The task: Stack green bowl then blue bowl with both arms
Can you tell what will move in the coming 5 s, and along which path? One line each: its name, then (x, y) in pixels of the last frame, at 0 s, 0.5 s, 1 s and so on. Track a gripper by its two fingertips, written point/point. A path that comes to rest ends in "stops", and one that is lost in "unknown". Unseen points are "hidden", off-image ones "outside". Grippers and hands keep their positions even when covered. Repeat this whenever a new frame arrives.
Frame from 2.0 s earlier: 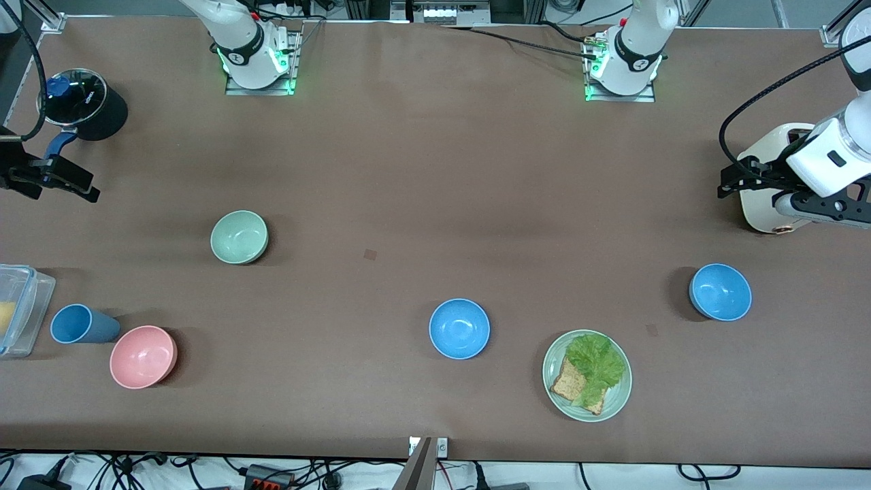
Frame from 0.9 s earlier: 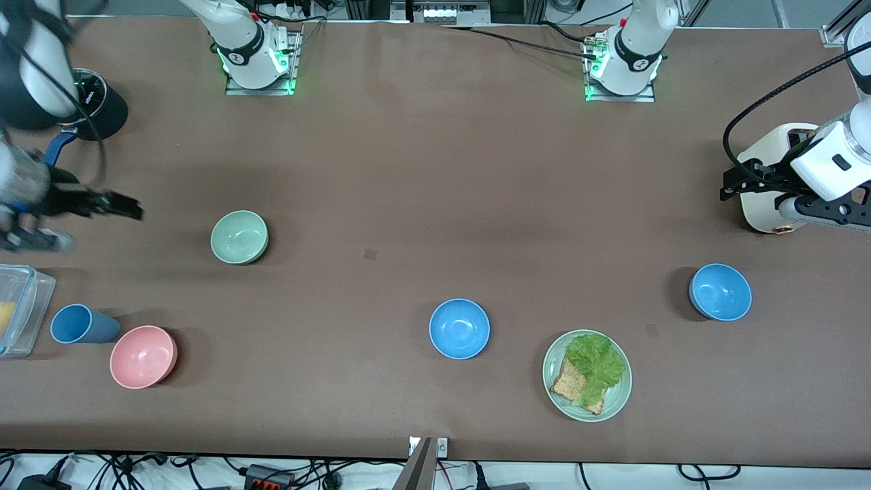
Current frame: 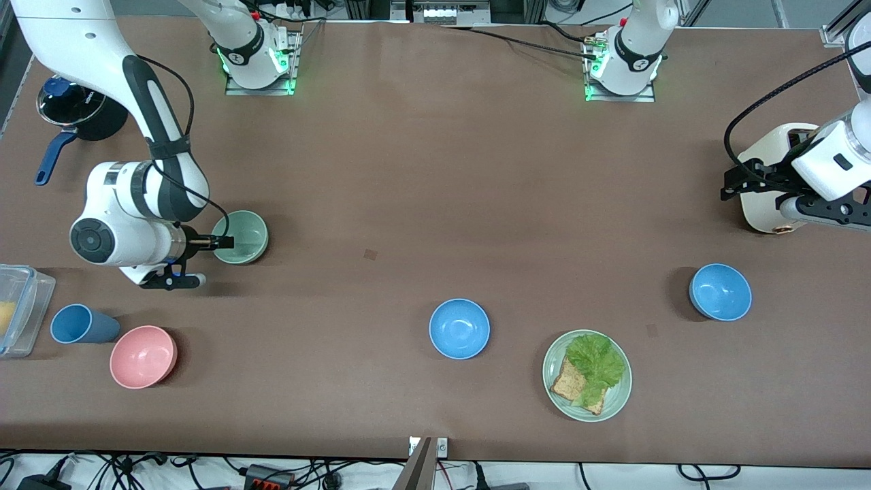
green bowl: (240, 237) (240, 237) (260, 239) (364, 212) (439, 192) (453, 192) (446, 196) stops
robot's left gripper: (723, 196)/(774, 205) (724, 196)/(774, 205) (724, 196)/(774, 205) (724, 196)/(774, 205) (724, 196)/(774, 205) (724, 197)/(774, 205) (736, 206)/(783, 212) (732, 223)/(777, 227) (729, 259)/(770, 261) (744, 287)/(784, 294) (735, 289)/(770, 296)
robot's right gripper: (192, 243)/(228, 243) (211, 236)/(227, 236) (226, 243)/(228, 243) (335, 218)/(337, 218) (419, 191)/(421, 191) (424, 196)/(426, 196) (412, 204)/(427, 203) (337, 213)/(380, 215) (255, 220)/(304, 228) (189, 228)/(239, 240) (120, 237)/(168, 248)

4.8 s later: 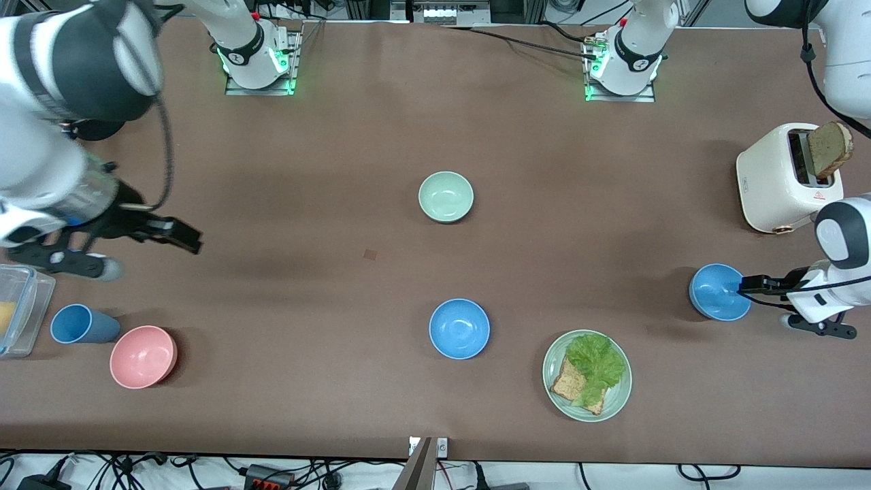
blue bowl: (720, 293) (719, 292) (713, 290) (686, 281) (632, 261) (532, 245) (476, 215) (447, 189) stops
robot's left gripper: (742, 289)/(780, 296) (726, 290)/(759, 297) (729, 294)/(738, 296) (707, 290)/(709, 290) (658, 269)/(660, 269) (556, 243)/(559, 243) (493, 213)/(495, 213) (471, 186)/(473, 186) (473, 184)/(475, 184) (474, 186)/(476, 186) (465, 193)/(480, 191)
robot's right gripper: (148, 237)/(197, 247) (67, 230)/(117, 240) (19, 219)/(75, 223) (35, 204)/(91, 207) (53, 194)/(106, 196) (48, 190)/(102, 192) (52, 192)/(106, 194) stops

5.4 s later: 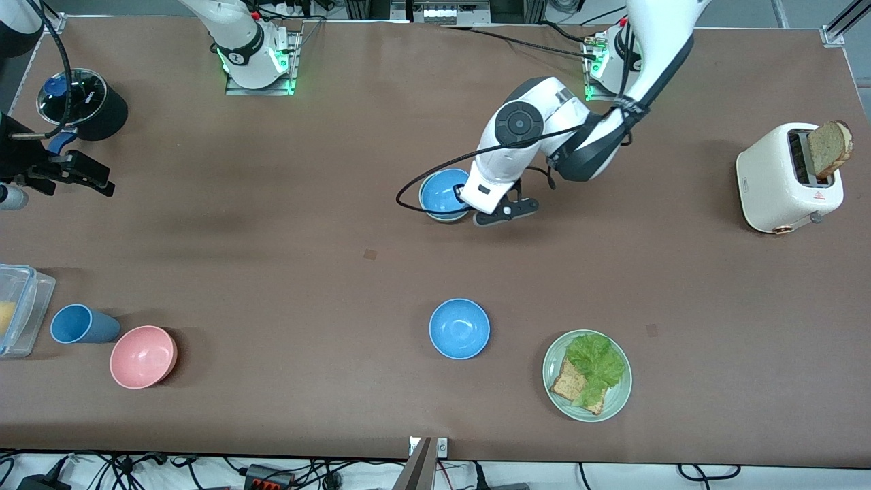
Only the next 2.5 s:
robot's left gripper: (469, 200)/(489, 195) (522, 227)/(560, 223) (589, 247)/(634, 256) (678, 247)/(726, 260) (705, 208)/(759, 217) (709, 195)/(760, 201)

